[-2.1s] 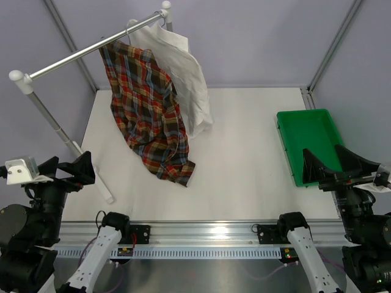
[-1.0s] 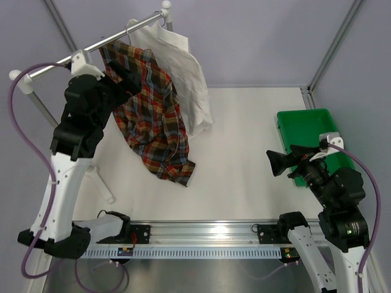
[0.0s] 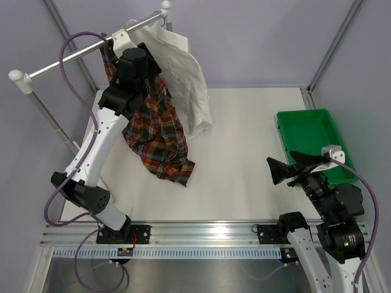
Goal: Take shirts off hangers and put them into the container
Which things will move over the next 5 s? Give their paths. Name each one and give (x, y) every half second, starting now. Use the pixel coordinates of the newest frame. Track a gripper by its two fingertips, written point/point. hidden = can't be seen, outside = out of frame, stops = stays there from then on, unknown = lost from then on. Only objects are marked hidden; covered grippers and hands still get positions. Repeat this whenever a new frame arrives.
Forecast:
red plaid shirt: (150, 117) (152, 122) (150, 120) (144, 117) (140, 118) (142, 138) (148, 147) (162, 140) (179, 153) (187, 167) (188, 169)
grey hanger with metal hook: (133, 62) hidden (129, 61) (121, 62) (117, 68) (131, 99) (149, 115) (172, 106) (191, 117) (204, 134) (207, 138)
robot's left gripper: (137, 68)/(151, 60) (134, 67)/(140, 63) (130, 70)/(132, 69) (121, 64)/(123, 64) (113, 76)/(115, 76) (118, 109)/(120, 109) (142, 137)/(143, 137) (152, 117)/(153, 119) (175, 117)/(176, 118) (190, 140)/(191, 141) (191, 137)/(192, 138)
robot's right gripper: (269, 157)/(290, 150) (269, 158)/(291, 151) (270, 159)/(292, 152) (271, 160)/(292, 153) (271, 160)/(292, 153) (271, 159)/(293, 153) (270, 158)/(291, 152) (270, 157)/(292, 150) (268, 154)/(290, 148) (256, 139)/(276, 136) (227, 132)/(243, 127)

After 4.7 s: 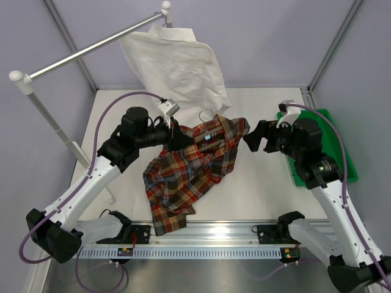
grey hanger with metal hook: (208, 138) (206, 138) (205, 137) (203, 137) (205, 137) (213, 136) (223, 136) (226, 137) (226, 139) (225, 140) (224, 142)
robot's left gripper: (193, 140)/(194, 141) (190, 137)/(191, 138) (189, 138)/(191, 139) (189, 138)/(190, 139) (188, 139)/(190, 140) (175, 129)/(191, 139) (178, 124)/(201, 131) (192, 141)/(214, 146) (191, 139)/(212, 142) (196, 140)/(199, 140) (183, 137)/(184, 137)
robot's right gripper: (244, 137)/(263, 134) (207, 133)/(222, 126) (199, 128)/(209, 123) (197, 126)/(205, 123) (198, 126)/(199, 125) (212, 125)/(213, 124) (226, 122)/(226, 122) (226, 121)/(227, 121) (225, 122)/(226, 122) (226, 127)/(227, 127) (228, 130)/(228, 130)

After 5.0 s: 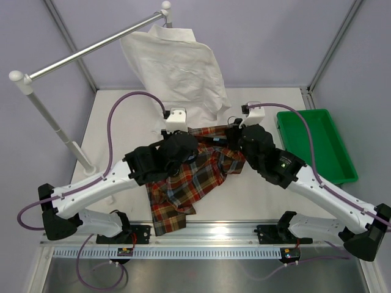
red plaid shirt: (190, 172) (189, 171) (189, 171) (190, 172) (191, 173) (193, 173) (195, 174) (197, 176) (199, 177) (201, 179) (205, 181)
grey hanger with metal hook: (224, 142) (223, 144) (224, 146) (224, 149) (225, 151) (226, 152) (226, 154) (226, 156) (226, 158) (227, 158) (228, 155)
robot's left gripper: (183, 137)/(184, 137) (175, 134)/(176, 134) (174, 133)/(175, 133) (173, 132)/(176, 132) (172, 129)/(180, 130) (174, 129)/(180, 130) (180, 133)/(180, 133) (181, 133)/(181, 133) (181, 128)/(181, 128) (182, 128)/(182, 128) (186, 131)/(186, 131)
robot's right gripper: (228, 130)/(228, 130) (227, 132)/(228, 132) (229, 137)/(229, 137) (231, 141)/(232, 141) (231, 143)/(231, 143) (232, 146)/(232, 146) (234, 146)/(234, 146) (232, 150)/(232, 150) (226, 152)/(226, 152) (227, 149)/(227, 149) (227, 147)/(227, 147)

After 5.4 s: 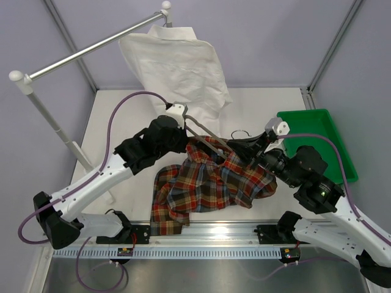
grey hanger with metal hook: (229, 152) (224, 151) (218, 155) (215, 159) (214, 160) (214, 160) (214, 156) (214, 153) (213, 151) (208, 154) (191, 157)
robot's left gripper: (186, 139)/(188, 139) (160, 131)/(182, 139) (168, 132)/(183, 153) (184, 146)/(187, 161) (187, 161)/(187, 161) (188, 162)/(188, 163) (192, 158)/(192, 158) (196, 157)/(196, 157) (196, 156)/(196, 156) (190, 158)/(190, 159) (172, 168)/(173, 169)
robot's right gripper: (229, 140)/(229, 140) (223, 138)/(223, 138) (213, 146)/(213, 146) (208, 149)/(208, 149) (208, 151)/(208, 151) (207, 157)/(220, 139) (220, 155)/(239, 140) (219, 152)/(231, 145) (228, 147)/(228, 147) (244, 142)/(244, 142) (255, 140)/(255, 140)

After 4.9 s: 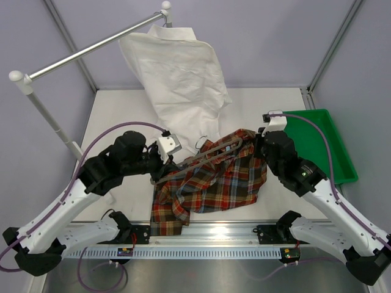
grey hanger with metal hook: (197, 159) (175, 151) (151, 124) (137, 100) (117, 82) (102, 69) (95, 66) (90, 64) (93, 69) (97, 76) (101, 81)
robot's left gripper: (177, 167)/(177, 167) (160, 163)/(160, 163) (143, 139)/(144, 139) (133, 115)/(133, 115) (119, 99)/(120, 99) (110, 87)/(111, 86) (104, 86)/(105, 85) (101, 83)/(101, 83) (104, 90)/(106, 89) (85, 96)/(112, 85) (83, 95)/(112, 86)
robot's right gripper: (255, 140)/(255, 140) (250, 147)/(250, 147) (239, 163)/(239, 163) (227, 170)/(240, 169) (224, 166)/(243, 164) (226, 166)/(244, 163) (226, 169)/(244, 165) (227, 167)/(245, 164) (226, 166)/(245, 163) (225, 165)/(243, 162) (224, 165)/(242, 162)

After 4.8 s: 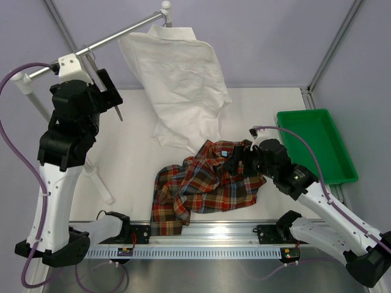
red plaid shirt: (206, 186) (206, 186) (206, 186) (205, 186) (205, 186) (205, 186) (213, 178) (257, 163) (272, 164) (273, 167) (276, 166)
robot's left gripper: (84, 96)/(112, 86) (103, 100)/(130, 103) (158, 123)/(176, 137) (170, 140)/(187, 153) (165, 142)/(184, 155) (162, 141)/(182, 153) stops
robot's right gripper: (224, 165)/(242, 162) (224, 166)/(242, 162) (223, 168)/(241, 164) (209, 184)/(225, 174) (206, 175)/(226, 170) (224, 172)/(224, 172) (247, 149)/(247, 149) (303, 112)/(303, 112) (322, 134)/(322, 134) (307, 145)/(311, 149) (293, 124)/(310, 139)

